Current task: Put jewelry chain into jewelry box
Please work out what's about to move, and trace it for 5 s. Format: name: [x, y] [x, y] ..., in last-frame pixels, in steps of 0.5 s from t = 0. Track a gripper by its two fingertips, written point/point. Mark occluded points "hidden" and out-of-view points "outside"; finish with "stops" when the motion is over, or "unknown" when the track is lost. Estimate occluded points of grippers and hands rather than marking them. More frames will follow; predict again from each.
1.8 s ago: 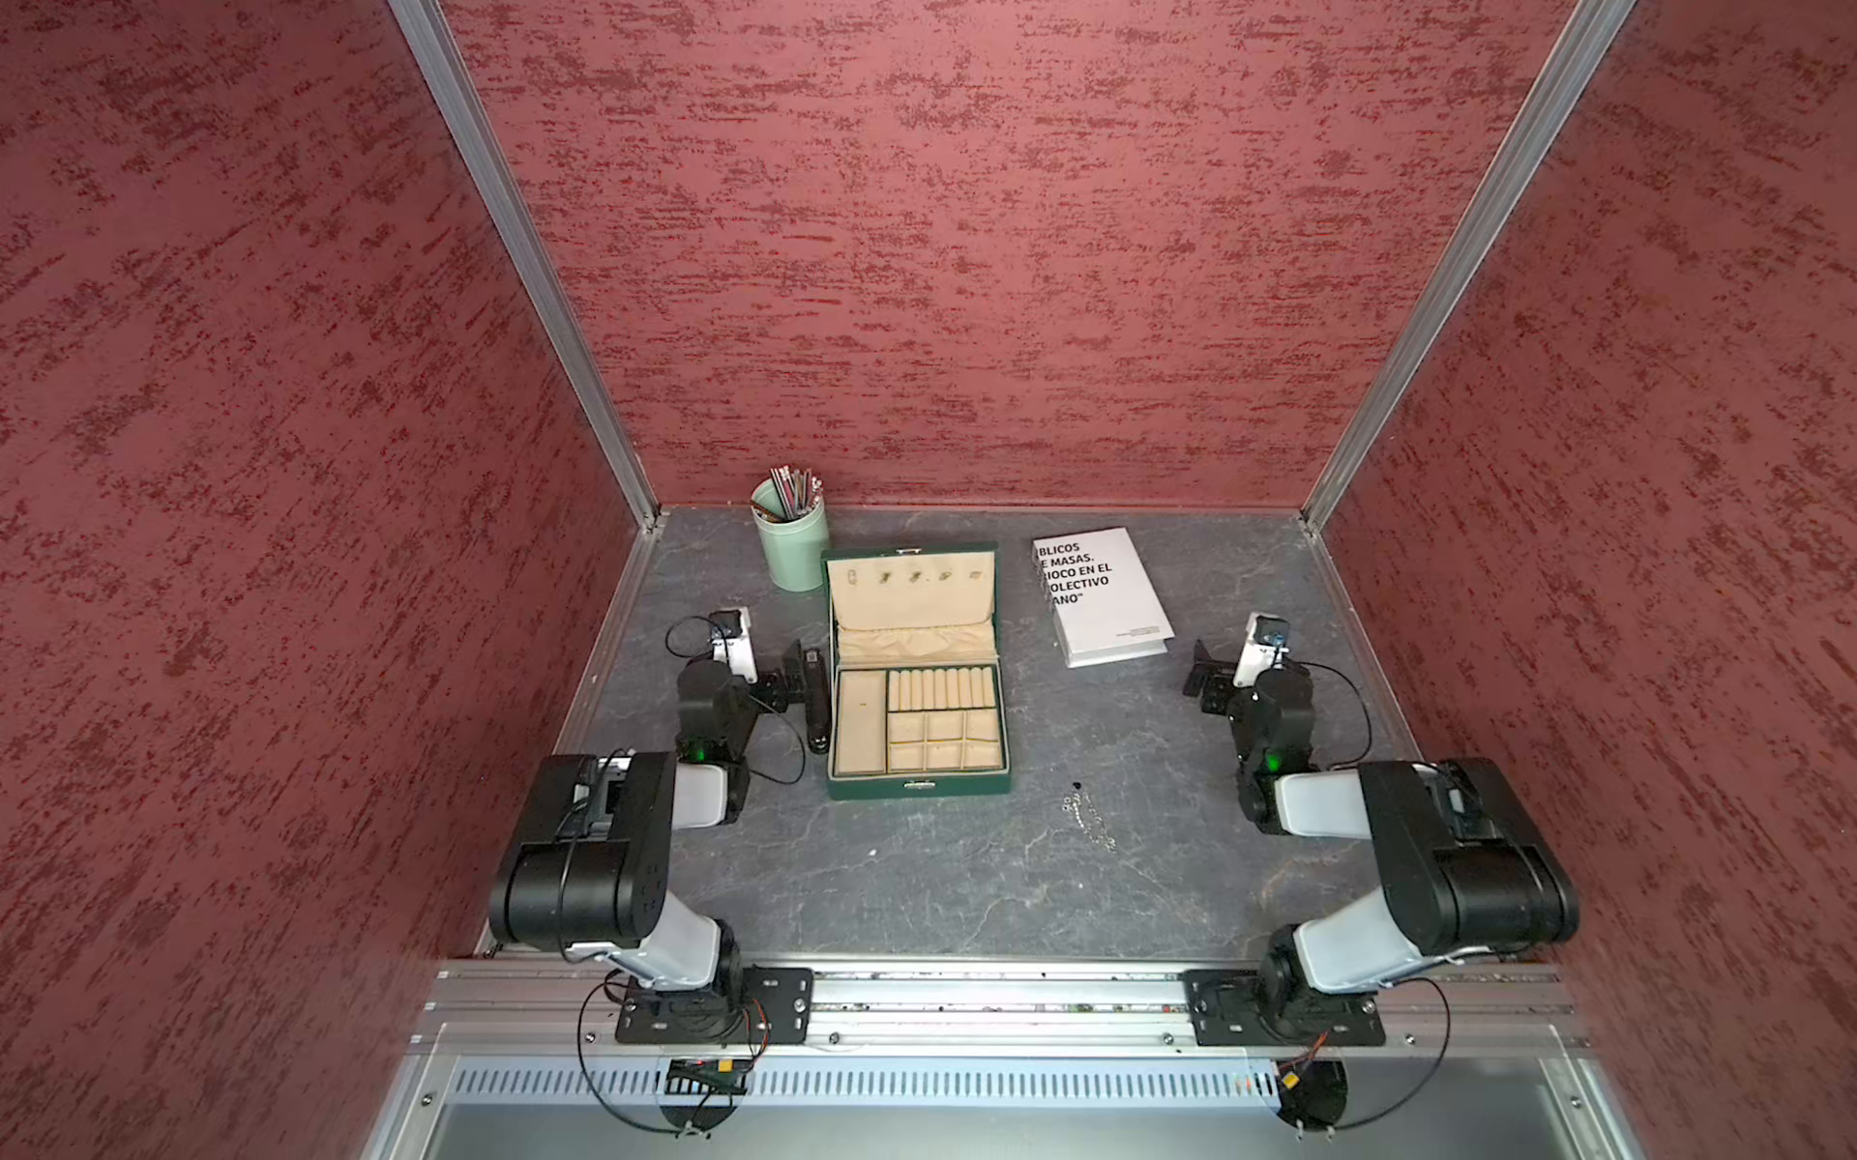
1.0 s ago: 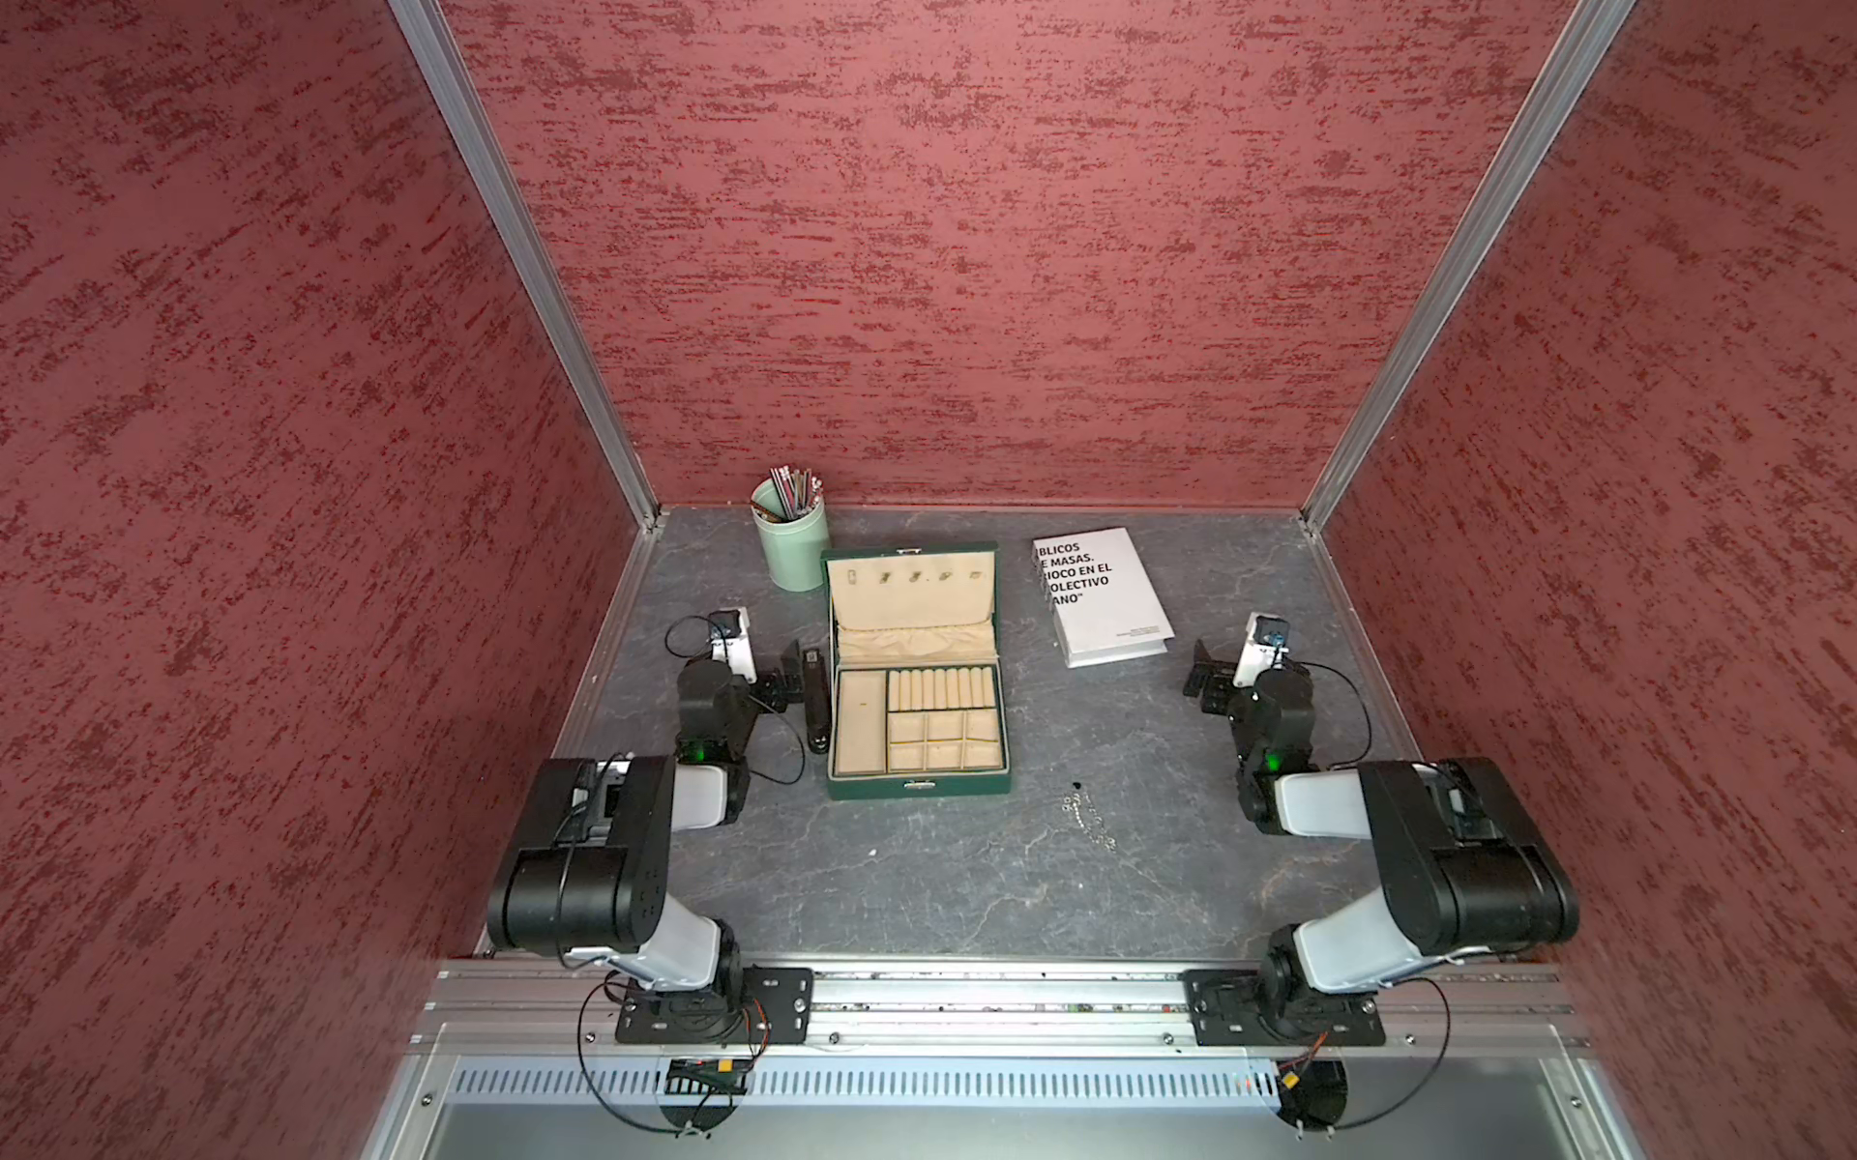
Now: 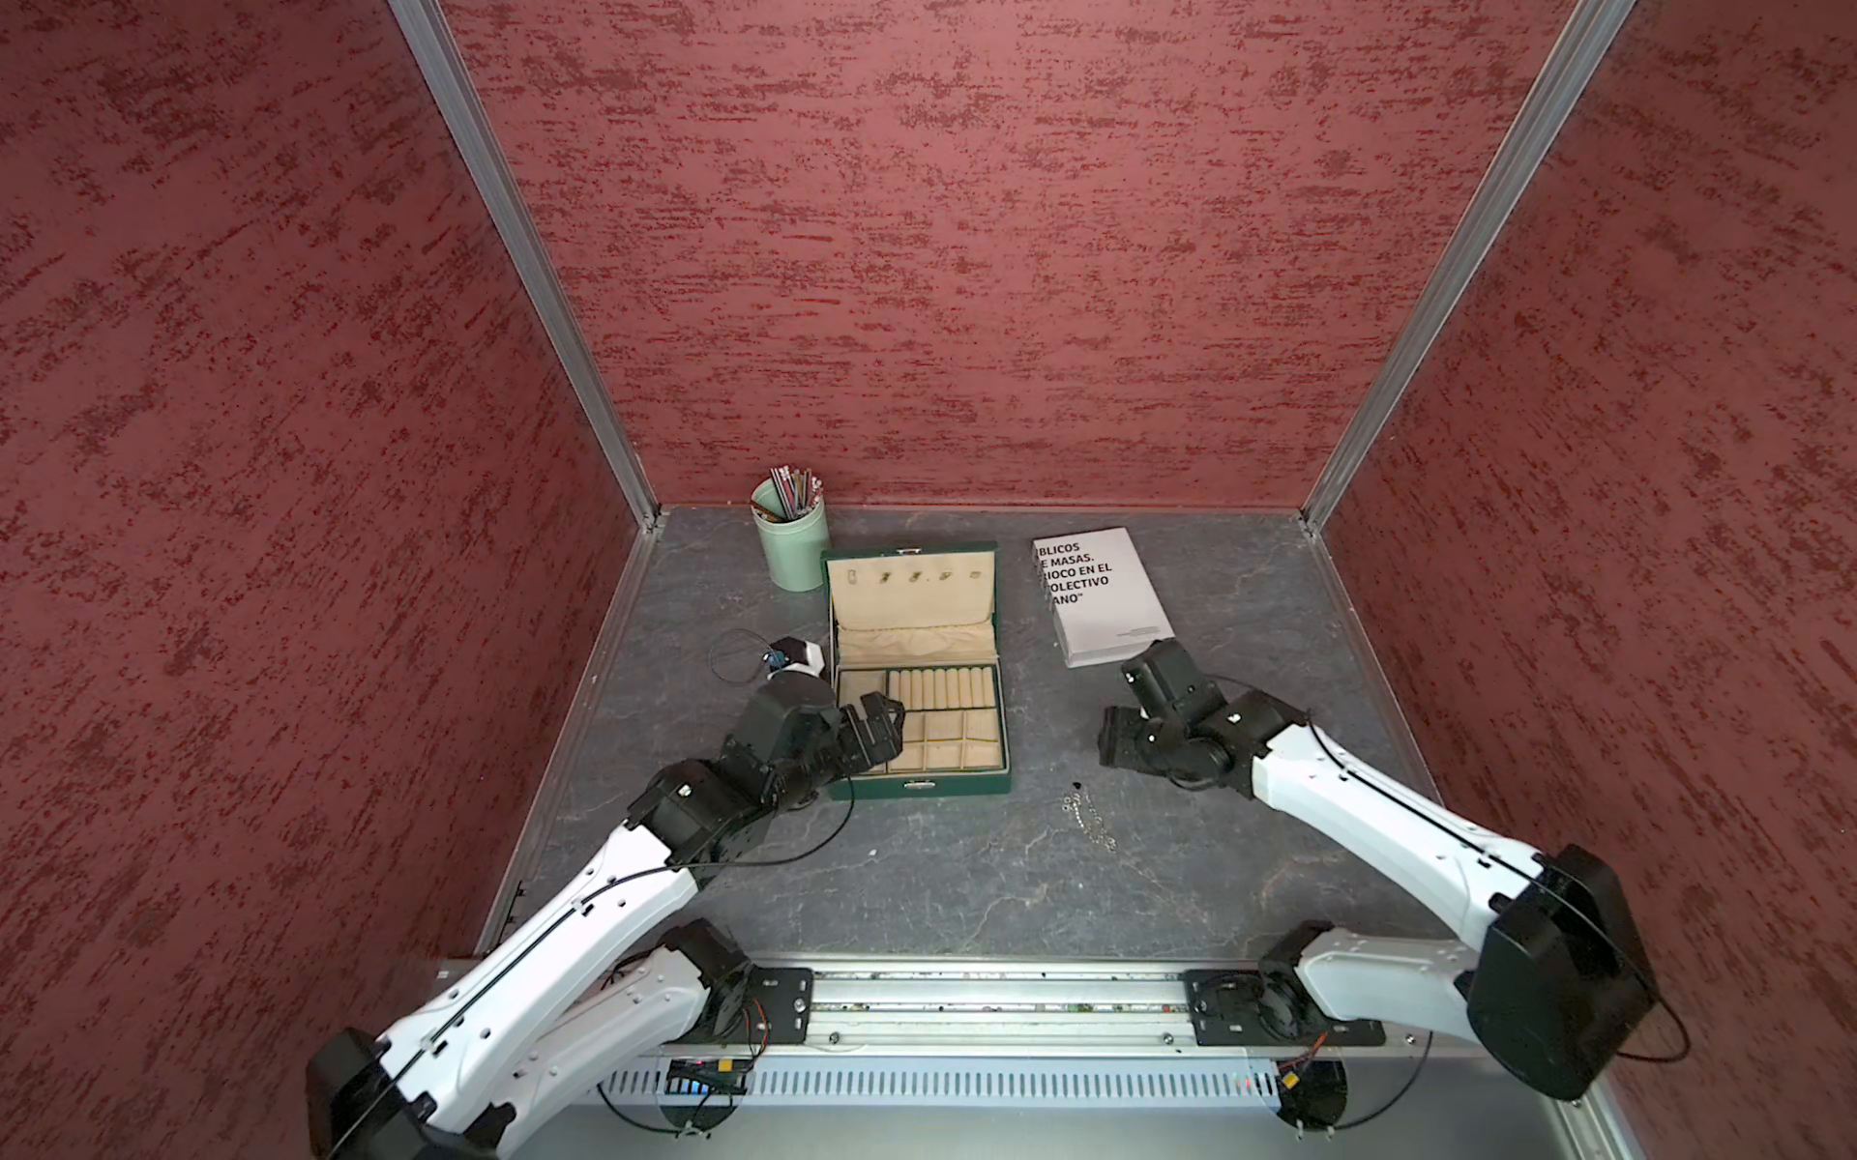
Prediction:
thin silver jewelry chain: [1079, 806] [1079, 806] [1079, 806] [1079, 806] [1079, 806] [1082, 799] [1090, 775] [1093, 748] stops
robot's left gripper: [832, 733]/[900, 709] [874, 762]/[943, 747] [869, 773]/[938, 758] [868, 776]/[936, 760] [870, 773]/[938, 760] [907, 745]/[976, 753] [935, 738]/[1002, 763] [945, 717]/[1005, 766] [1027, 753]/[1064, 823] [1047, 756]/[1075, 821] [1059, 769]/[1080, 827]
robot's right gripper: [1100, 740]/[1149, 748] [1097, 813]/[1124, 810] [1087, 803]/[1107, 799] [1087, 808]/[1096, 807] [1095, 768]/[1096, 768] [1109, 739]/[1110, 739] [1107, 728]/[1108, 728] [1107, 701]/[1107, 700] [1126, 675]/[1126, 675] [1128, 687]/[1128, 686] [1129, 691]/[1130, 690]

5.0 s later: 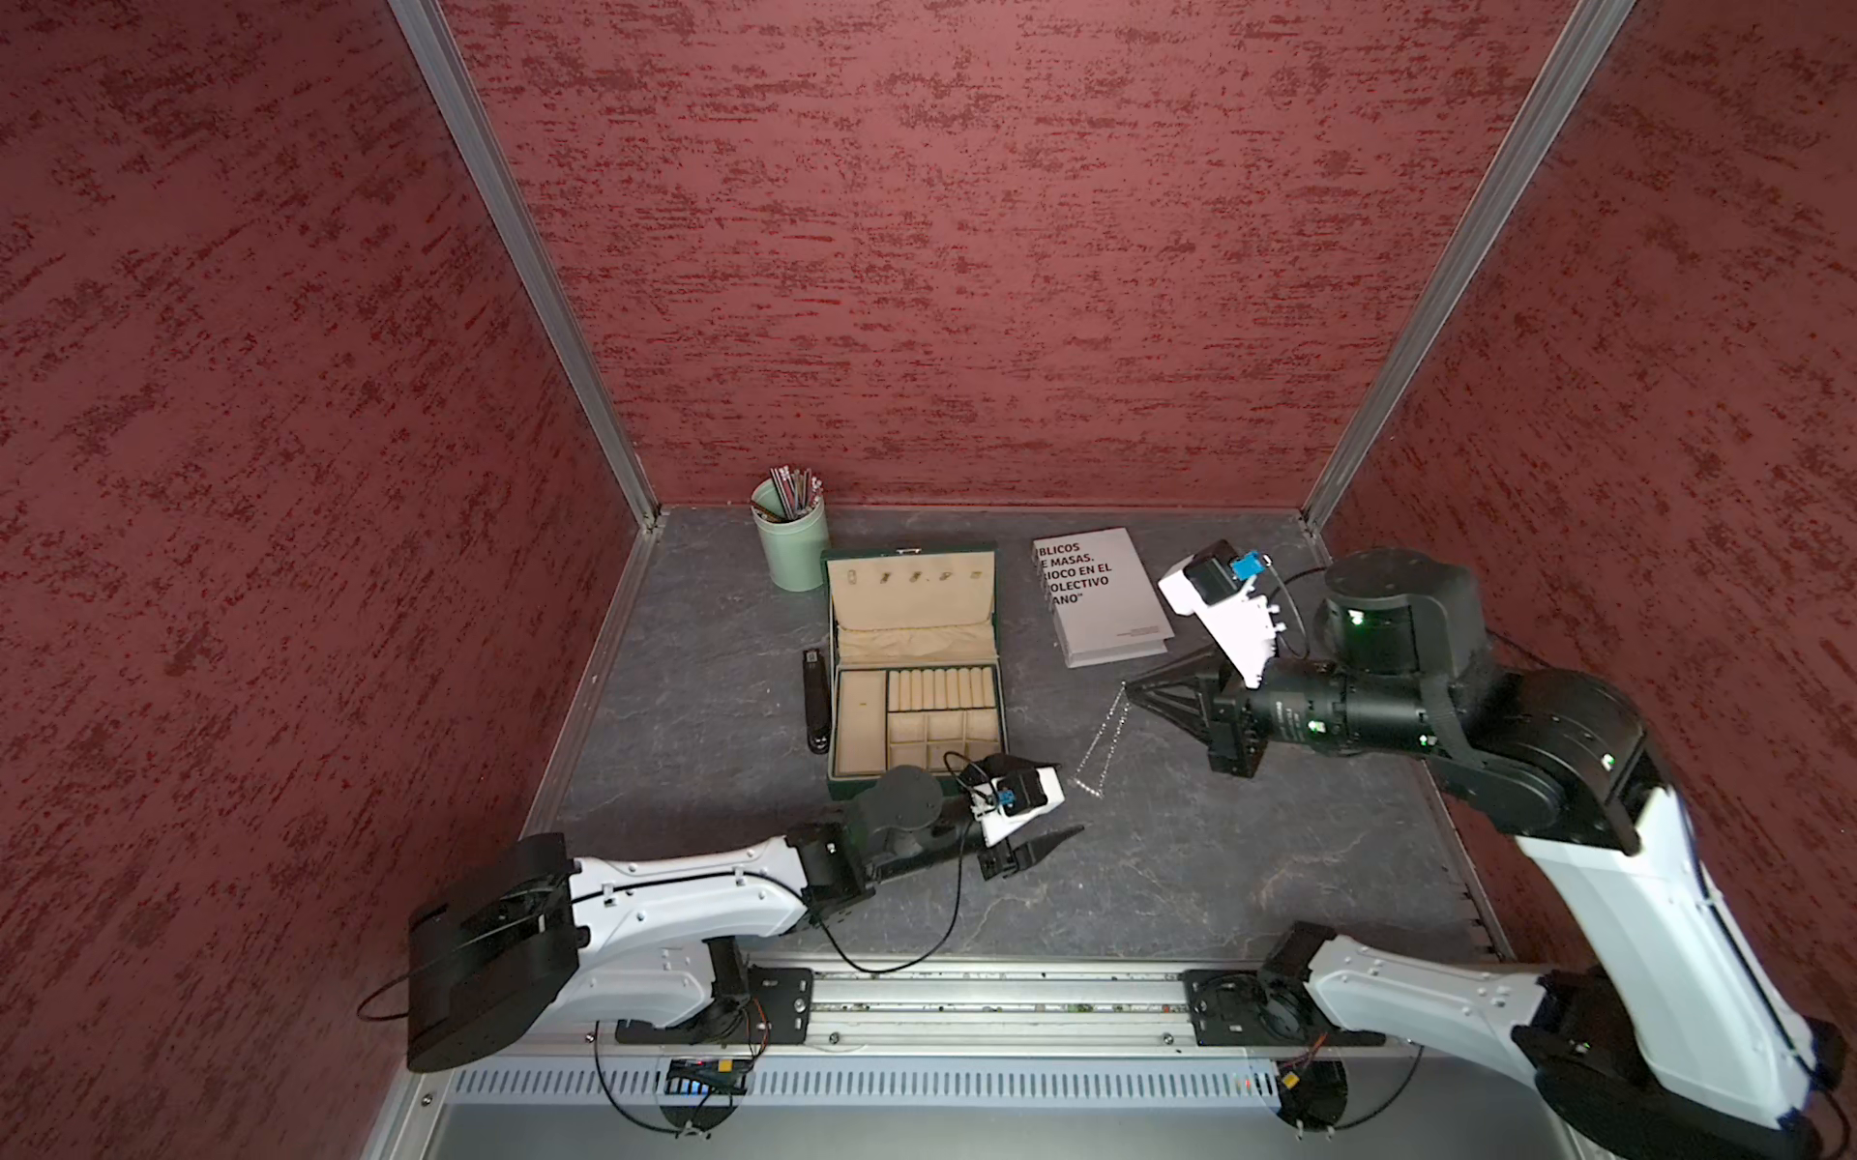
thin silver jewelry chain: [1100, 742] [1105, 748] [1105, 748] [1105, 747] [1105, 745] [1108, 743] [1085, 780] [1063, 793] [1009, 759] [969, 741] [951, 733]
green jewelry box: [917, 673] [917, 673] [917, 673] [917, 673] [917, 673] [917, 673] [917, 673] [917, 673] [917, 673] [919, 673] [954, 689]
robot's left gripper: [1059, 769]/[1080, 827] [1072, 772]/[1088, 821] [1079, 785]/[1088, 814] [1080, 790]/[1087, 815] [1079, 791]/[1084, 807] [1080, 797]/[1081, 798] [1056, 784]/[1057, 786] [1020, 751]/[1020, 753] [965, 715]/[965, 716] [930, 709]/[931, 711] [918, 706]/[919, 707]
robot's right gripper: [1129, 691]/[1130, 690] [1127, 694]/[1128, 693] [1126, 695]/[1127, 695] [1126, 695]/[1127, 695] [1126, 696]/[1127, 695] [1129, 694]/[1130, 693] [1127, 718]/[1133, 709] [1093, 720]/[1136, 684] [1042, 691]/[1095, 690] [990, 721]/[1037, 725] [1024, 736]/[1038, 736]

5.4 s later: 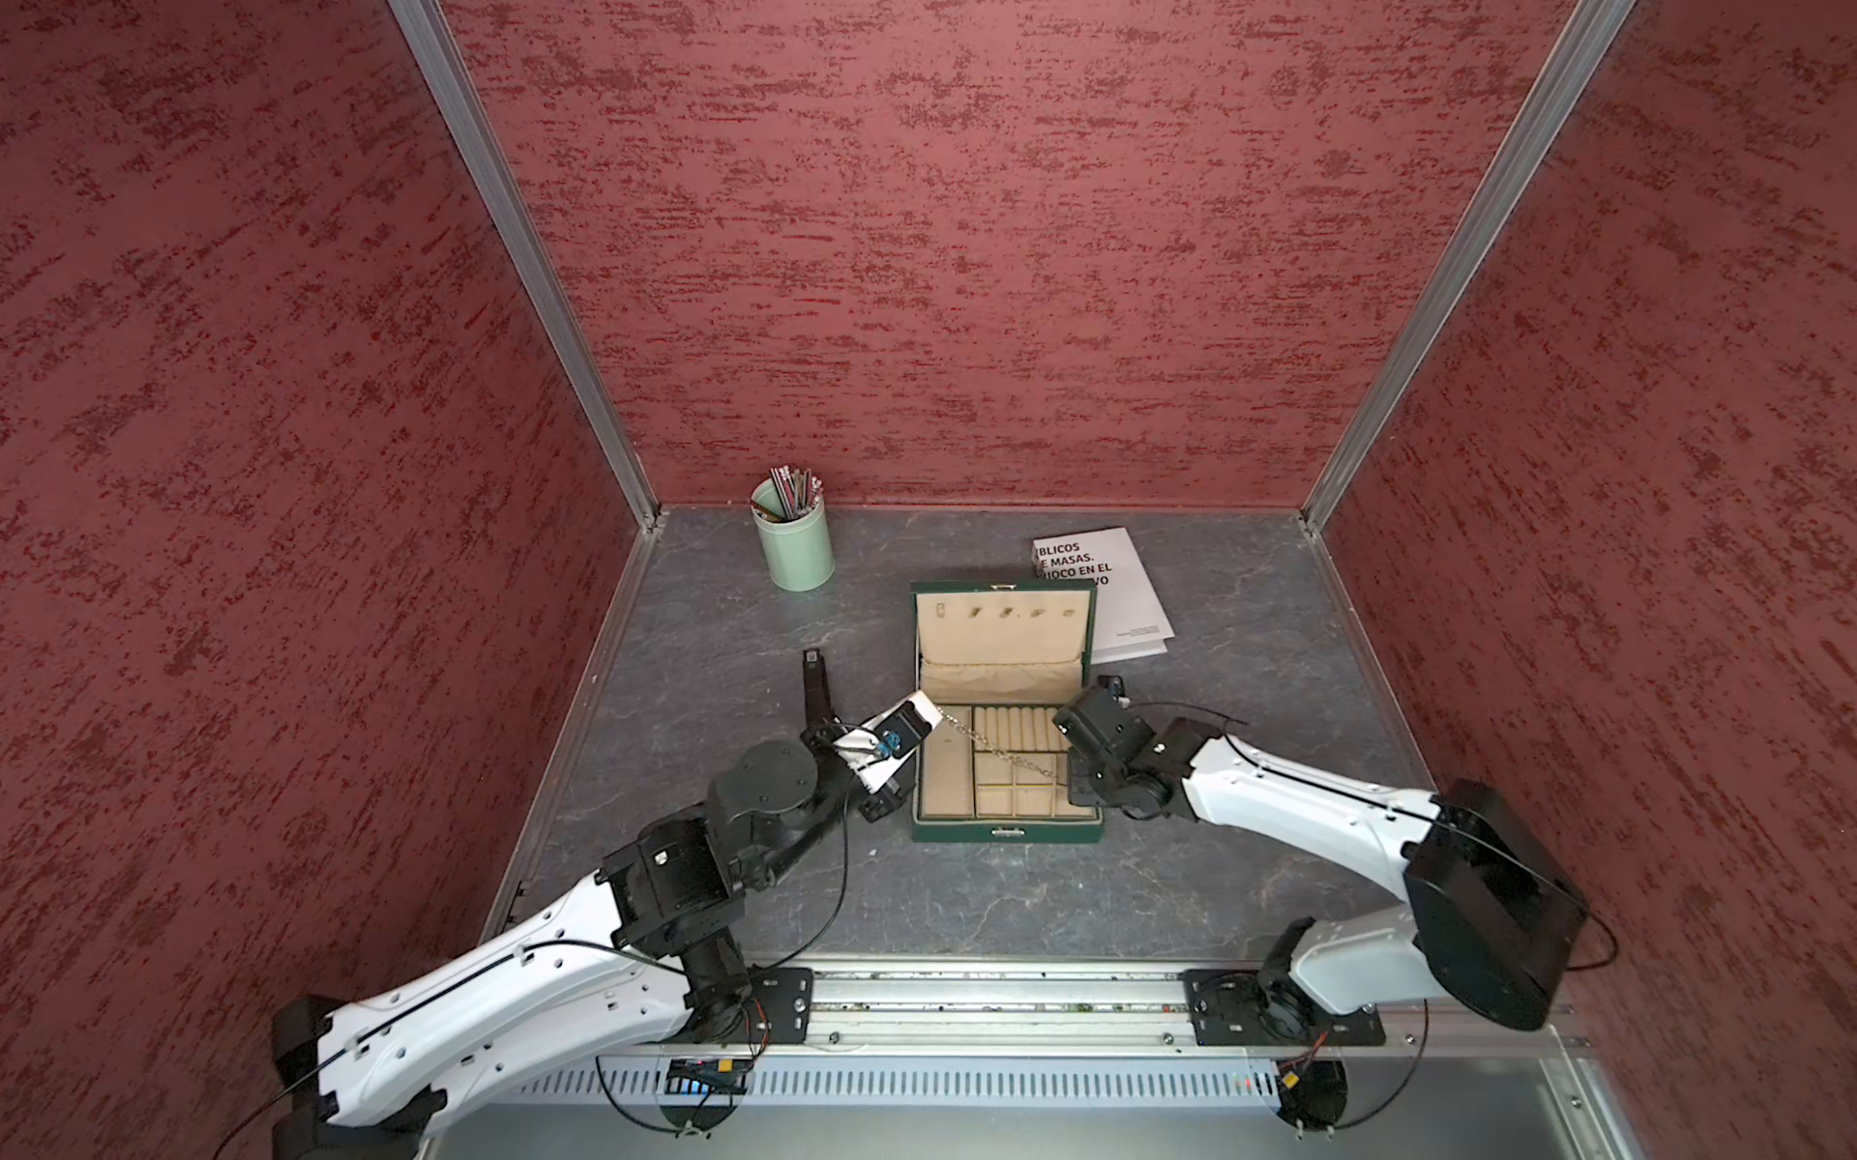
green jewelry box: [1007, 713] [1019, 725] [1032, 736] stops
robot's left gripper: [920, 704]/[921, 705] [929, 696]/[930, 697] [934, 696]/[935, 697] [938, 692]/[939, 694] [945, 701]/[946, 702] [951, 707]/[952, 708] stops
robot's right gripper: [1087, 777]/[1096, 777] [1123, 812]/[1132, 812] [1100, 770]/[1148, 770] [1025, 678]/[1060, 703] [1009, 643]/[1028, 678] [1003, 642]/[1016, 679] [1013, 634]/[1021, 673] [1011, 633]/[1017, 669] [1004, 643]/[1010, 672] stops

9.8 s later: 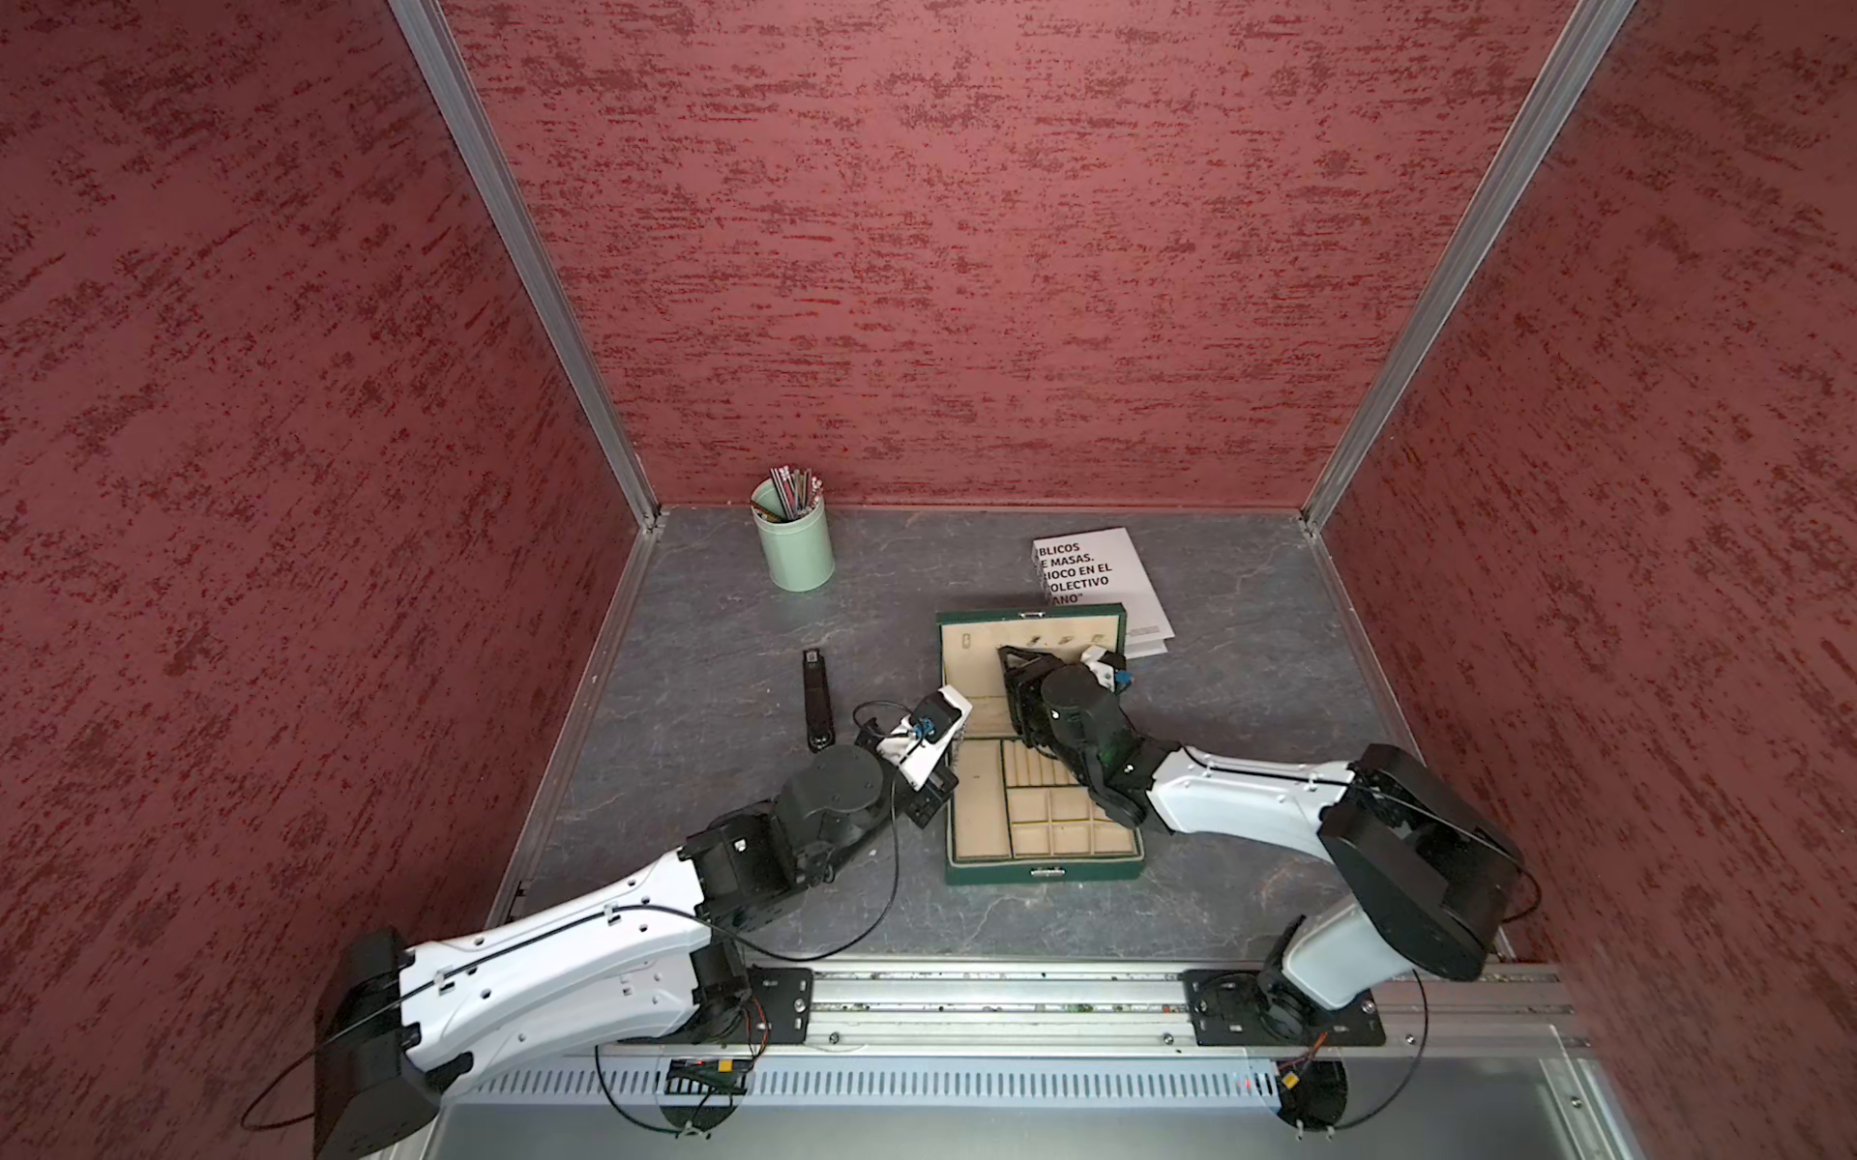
thin silver jewelry chain: hidden hidden [1001, 742] hidden hidden hidden [1004, 739] [1004, 737] [1004, 694] [1000, 647] [985, 615]
robot's left gripper: [959, 717]/[960, 718] [960, 707]/[961, 708] [977, 673]/[978, 675] [983, 679]/[985, 680] [986, 681]/[987, 683] [986, 678]/[987, 679] [986, 676]/[987, 678] [986, 675]/[987, 677] [991, 678]/[992, 679] [962, 629]/[963, 630] [945, 604]/[947, 605]
robot's right gripper: [1003, 651]/[1007, 676] [1022, 630]/[1049, 663] [1029, 712]/[1066, 685] [975, 763]/[997, 727] [970, 740]/[984, 718] [975, 730]/[984, 717] [984, 721]/[988, 715] [998, 714]/[999, 712] [1019, 684]/[1021, 682] [1014, 644]/[1016, 642] [1010, 624]/[1012, 623]

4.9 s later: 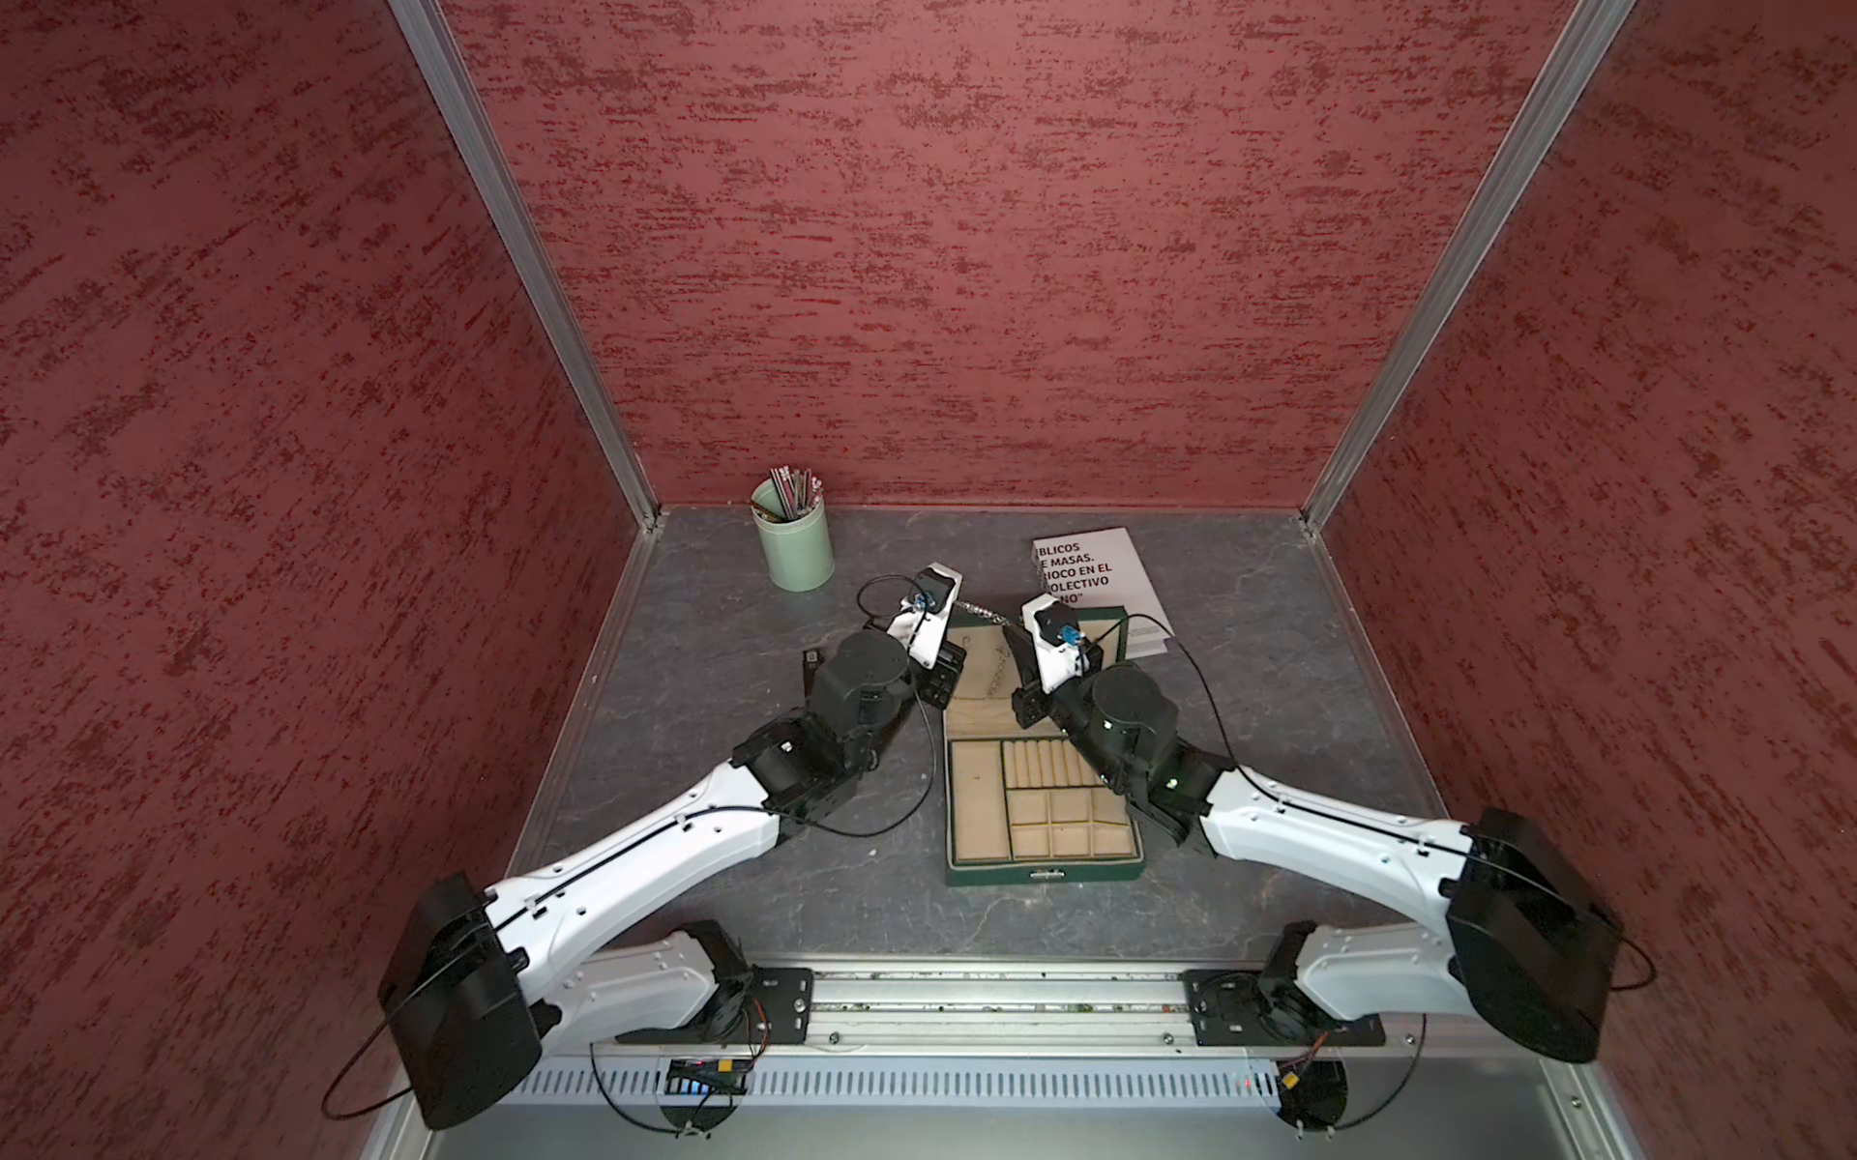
thin silver jewelry chain: [984, 615] [989, 618] [989, 621] [989, 632] [1000, 640] [996, 648] [995, 652] [995, 655] [1000, 662] stops
robot's left gripper: [946, 605]/[947, 606] [953, 602]/[954, 603] [958, 605]/[959, 605] [957, 618]/[958, 619] [970, 627]/[972, 627] [961, 635]/[963, 636] [957, 637]/[959, 638] [956, 637]/[957, 637] [962, 645]/[963, 646] [964, 659]/[965, 660] [962, 693]/[963, 694]
robot's right gripper: [1009, 627]/[1011, 625] [1012, 616]/[1014, 615] [1013, 633]/[1016, 631] [1014, 640]/[1016, 639] [1023, 643]/[1025, 642] [1016, 649]/[1018, 648] [1014, 650]/[1016, 649] [1013, 649]/[1015, 648] [1012, 657]/[1023, 653] [1028, 664]/[1059, 653] [1044, 673]/[1075, 662]

